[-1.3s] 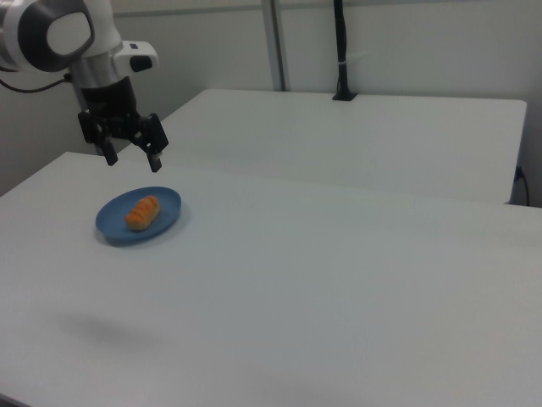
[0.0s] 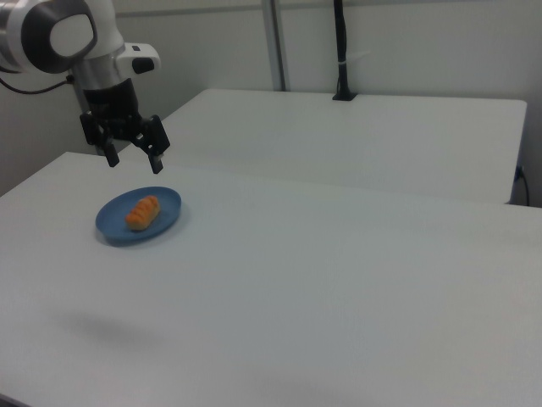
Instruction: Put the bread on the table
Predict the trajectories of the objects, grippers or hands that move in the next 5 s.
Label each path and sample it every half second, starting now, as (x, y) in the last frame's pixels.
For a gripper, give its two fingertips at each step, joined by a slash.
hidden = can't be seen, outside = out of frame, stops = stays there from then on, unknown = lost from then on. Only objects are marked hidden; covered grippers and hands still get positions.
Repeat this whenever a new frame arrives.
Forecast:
golden bread loaf: (143, 213) (143, 213) (143, 213) (143, 213) (143, 213) (143, 213) (143, 213) (144, 212) (145, 209) (146, 206) (151, 188)
gripper: (157, 172)/(117, 166) (157, 173)/(117, 166) (156, 174)/(116, 168) (151, 179)/(111, 174) (147, 167)/(111, 162) (138, 177)/(108, 172) (152, 195)/(124, 190) (153, 208)/(125, 204) (153, 213)/(131, 211) (153, 210)/(140, 208) (158, 181)/(145, 180)

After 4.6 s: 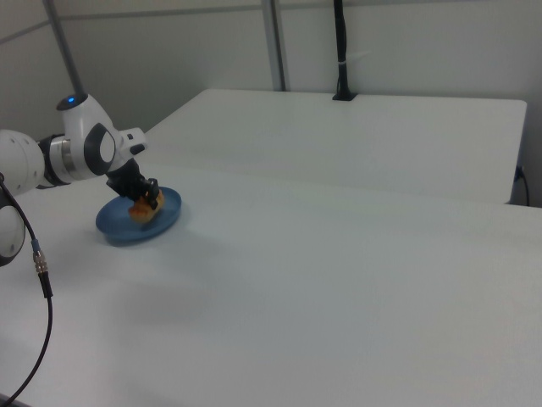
golden bread loaf: (147, 206) (152, 185) (157, 163) (191, 168) (249, 217) (307, 289) (363, 359) (368, 366) (371, 370) stops
gripper: (154, 207)/(141, 205) (159, 177)/(146, 175) (160, 156)/(145, 154) (195, 170)/(176, 167) (273, 214)/(250, 211) (339, 311)/(313, 305) (379, 366)/(354, 360) (389, 379)/(358, 371) (391, 329)/(343, 311) (301, 228)/(265, 205) (180, 169)/(145, 152)

